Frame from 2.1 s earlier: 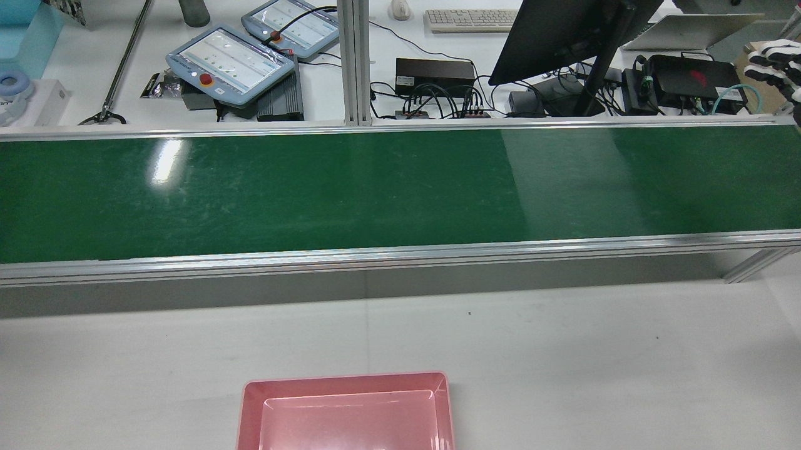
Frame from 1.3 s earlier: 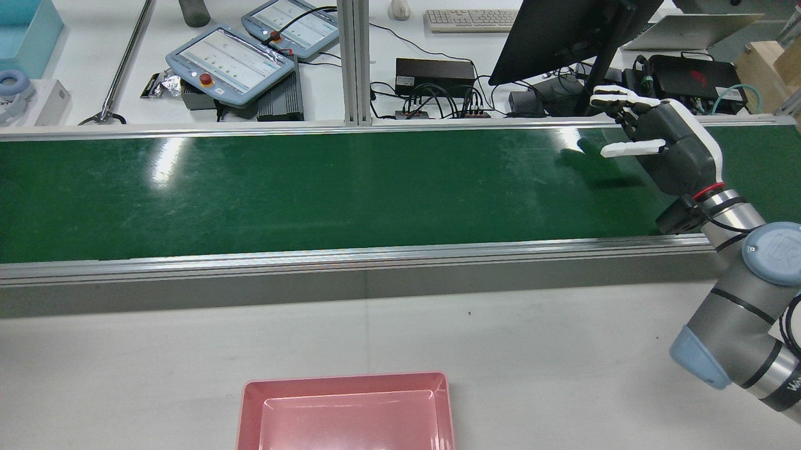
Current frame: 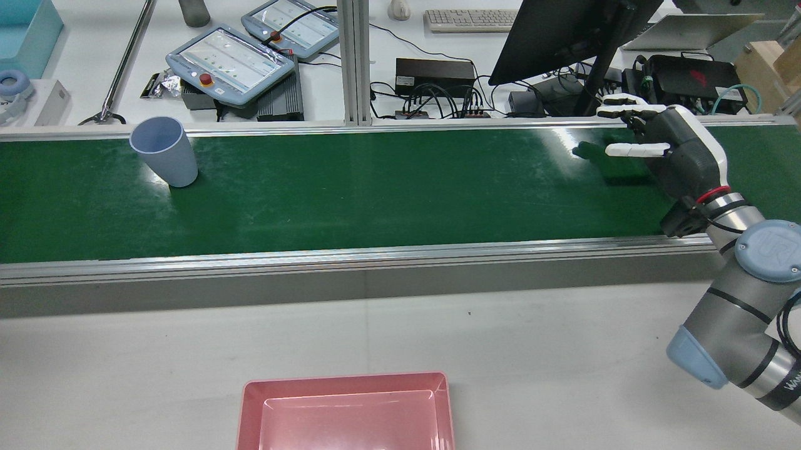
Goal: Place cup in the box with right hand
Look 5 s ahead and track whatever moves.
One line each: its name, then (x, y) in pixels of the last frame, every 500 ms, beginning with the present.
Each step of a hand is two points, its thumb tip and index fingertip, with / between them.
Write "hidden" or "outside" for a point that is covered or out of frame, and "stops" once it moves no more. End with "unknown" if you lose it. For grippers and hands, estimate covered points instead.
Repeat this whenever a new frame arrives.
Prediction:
blue plastic cup: (165, 150) (247, 148) (324, 147) (399, 144) (473, 142) (548, 141) (598, 138) (617, 125) (617, 106) (485, 186) (395, 321)
right robot hand: (606, 150)/(596, 110) (596, 148)/(587, 108) (586, 151)/(576, 109) (584, 156)/(572, 109) (580, 154)/(571, 105) (572, 158)/(567, 110) (574, 155)/(570, 112) (584, 143)/(584, 107) (586, 131)/(579, 89) (462, 227)/(441, 176) (377, 363)/(351, 307)

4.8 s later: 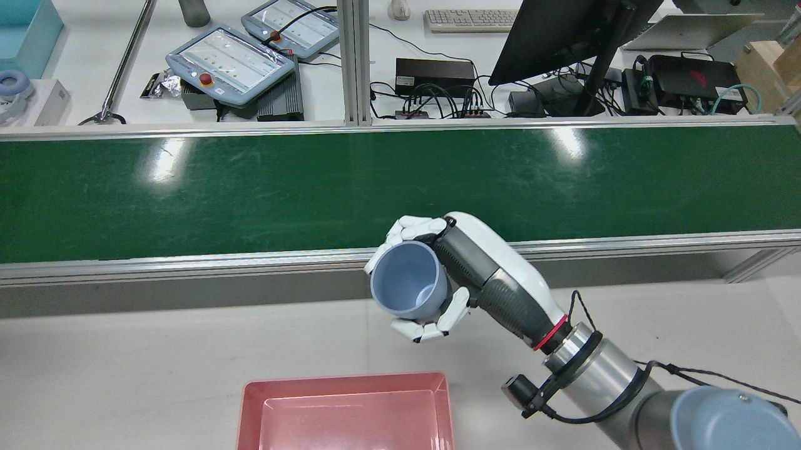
blue plastic cup: (411, 281) (370, 386) (366, 384) (367, 417) (320, 430) (307, 418) stops
right robot hand: (393, 324)/(367, 269) (350, 427)/(323, 369) (344, 423)/(308, 352) (375, 448)/(307, 351) (373, 449)/(328, 325) (490, 252)/(464, 176) (627, 160)/(608, 94) (660, 148)/(646, 90) (653, 144)/(641, 91) (641, 147)/(630, 93) (657, 133)/(651, 83)

